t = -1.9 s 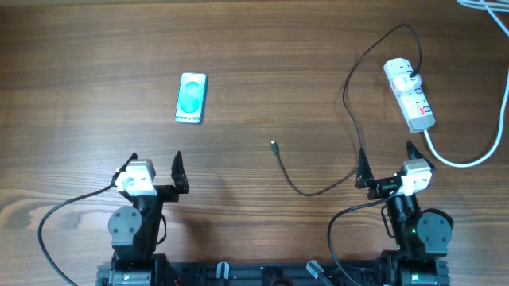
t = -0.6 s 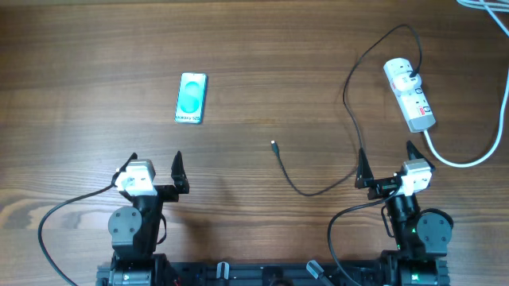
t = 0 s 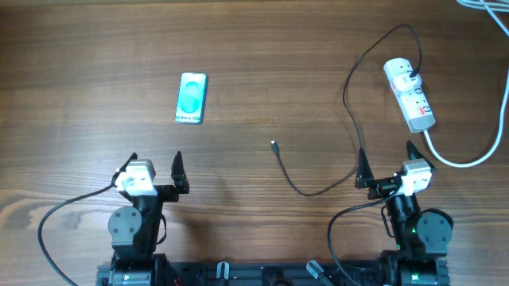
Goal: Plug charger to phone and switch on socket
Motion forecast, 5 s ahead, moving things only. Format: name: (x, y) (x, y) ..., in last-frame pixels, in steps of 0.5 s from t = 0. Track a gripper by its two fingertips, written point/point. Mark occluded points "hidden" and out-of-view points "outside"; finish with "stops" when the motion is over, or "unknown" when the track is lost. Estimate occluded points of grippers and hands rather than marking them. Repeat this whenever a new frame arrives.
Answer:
robot's left gripper: (137, 154)/(177, 153) (137, 154)/(177, 153) (137, 154)/(177, 153) (137, 154)/(177, 153) (137, 154)/(177, 153) (137, 154)/(177, 153) (151, 163)/(188, 162) (155, 131)/(192, 116) (155, 105)/(188, 92) (180, 117)/(215, 110) (173, 113)/(207, 107)

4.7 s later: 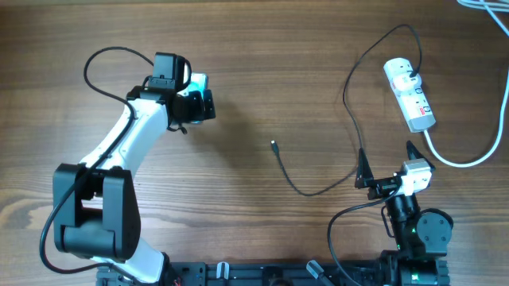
blue-screen smartphone: (191, 98) (191, 98) (191, 98) (190, 99) (187, 126) (186, 142) (190, 143) (190, 143) (189, 142) (191, 144) (193, 145)
robot's left gripper: (175, 114)/(210, 108) (175, 109)/(209, 104) (175, 115)/(209, 111) (180, 114)/(205, 112) (178, 137)/(201, 135) (170, 146)/(205, 141) (180, 147)/(213, 138) (167, 147)/(203, 137) (172, 138)/(208, 130) (177, 145)/(211, 135) (181, 151)/(215, 138)

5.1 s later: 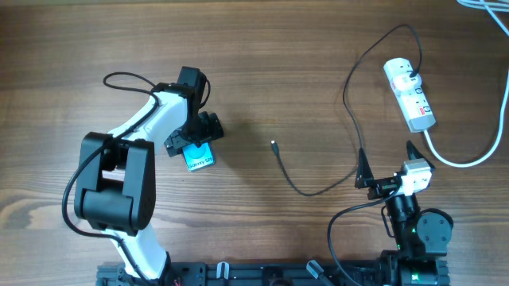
black charger cable: (355, 122) (355, 122) (355, 122) (355, 122) (355, 122) (355, 122) (356, 121) (364, 121) (368, 120) stops
robot's right gripper: (362, 149)/(406, 142) (362, 149)/(406, 142) (377, 129)/(431, 115) (360, 101)/(402, 97) (291, 139)/(320, 129) (276, 144)/(307, 131) (281, 160)/(310, 147) (273, 159)/(287, 152) (299, 146)/(333, 138) (312, 137)/(324, 137) (318, 134)/(319, 134)

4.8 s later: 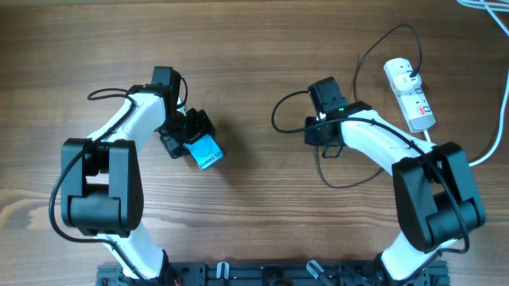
blue-screen smartphone: (198, 144) (198, 144) (198, 144) (198, 144) (199, 144) (202, 148) (205, 149) (208, 149) (206, 149) (212, 156) (217, 158)
black charger cable: (368, 118) (368, 118) (370, 119) (370, 120) (367, 120) (353, 124) (359, 123) (369, 120) stops
robot's left gripper: (190, 152)/(214, 135) (190, 152)/(214, 135) (190, 152)/(214, 135) (190, 152)/(215, 134) (190, 152)/(214, 138) (191, 153)/(211, 142) (198, 155)/(221, 145) (197, 155)/(222, 144) (195, 151)/(216, 140) (200, 156)/(222, 149) (209, 160)/(232, 151)
robot's right gripper: (314, 135)/(322, 136) (318, 134)/(319, 134) (311, 142)/(322, 140) (315, 145)/(315, 145) (307, 145)/(308, 145) (277, 157)/(277, 157) (251, 170)/(252, 169) (302, 147)/(328, 143) (275, 130)/(305, 125) (236, 155)/(260, 146) (216, 173)/(228, 173)

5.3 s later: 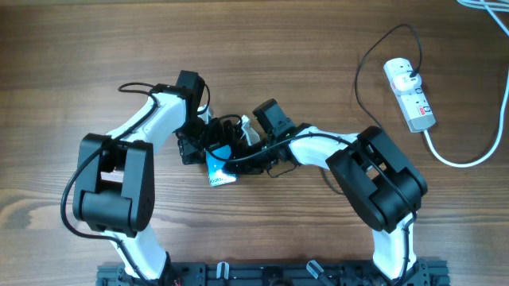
blue-screen smartphone: (220, 159) (216, 156) (214, 142) (212, 128) (207, 115) (204, 106) (200, 135) (194, 151) (192, 160) (196, 160) (217, 139)
robot's left gripper: (206, 161)/(237, 148) (205, 161)/(237, 148) (205, 133)/(230, 121) (211, 110)/(217, 103) (208, 111)/(216, 103) (210, 105)/(212, 102) (203, 134)/(204, 134) (178, 155)/(178, 155) (193, 159)/(194, 158) (194, 157)/(196, 157) (218, 141)/(219, 140)
robot's right gripper: (222, 173)/(228, 173) (222, 170)/(223, 170) (221, 144)/(222, 144) (226, 142)/(226, 142) (222, 130)/(222, 130) (220, 122)/(220, 122) (233, 105)/(235, 112) (250, 125)/(260, 132) stops

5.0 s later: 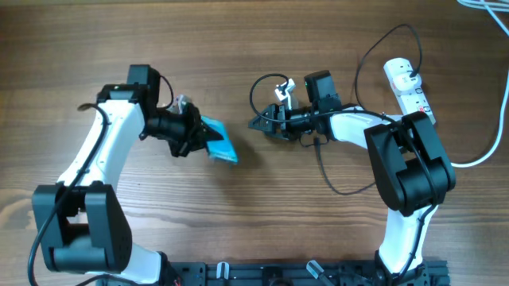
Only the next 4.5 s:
blue-screen smartphone: (217, 139) (236, 133) (257, 153) (278, 172) (281, 169) (280, 168) (280, 168) (276, 164) (275, 164) (274, 169)
robot's left gripper: (218, 141)/(219, 140) (248, 133)/(248, 131) (279, 169)/(279, 167) (287, 180)/(288, 179) (290, 177)/(291, 176) (291, 176)/(291, 174) (290, 176)/(291, 174) (286, 170)/(287, 169) stops
robot's right gripper: (250, 126)/(264, 131) (250, 125)/(264, 131) (250, 125)/(264, 131) (249, 122)/(265, 131) (260, 129)/(261, 129) stops

